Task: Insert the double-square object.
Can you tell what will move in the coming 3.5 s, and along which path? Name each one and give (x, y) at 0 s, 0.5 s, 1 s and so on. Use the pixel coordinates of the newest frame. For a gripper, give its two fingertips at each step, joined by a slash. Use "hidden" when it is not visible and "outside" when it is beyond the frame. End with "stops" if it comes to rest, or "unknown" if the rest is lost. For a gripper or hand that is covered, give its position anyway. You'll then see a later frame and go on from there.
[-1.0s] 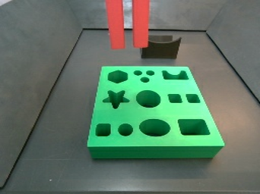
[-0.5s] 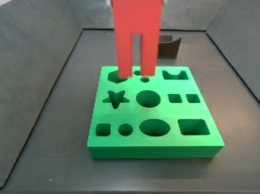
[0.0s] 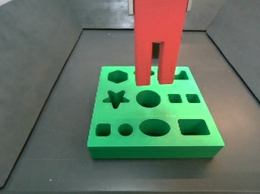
red double-square peg: (158, 34) (158, 47) (167, 53) (176, 58) (186, 61) (195, 64) (198, 63) (189, 66)
gripper: (171, 9)/(143, 11) (170, 28)/(145, 28) (181, 40)/(156, 40) (189, 40)/(165, 41) (198, 45)/(175, 46) (210, 49)/(188, 50) (213, 48)/(190, 49) (202, 55)/(181, 55)

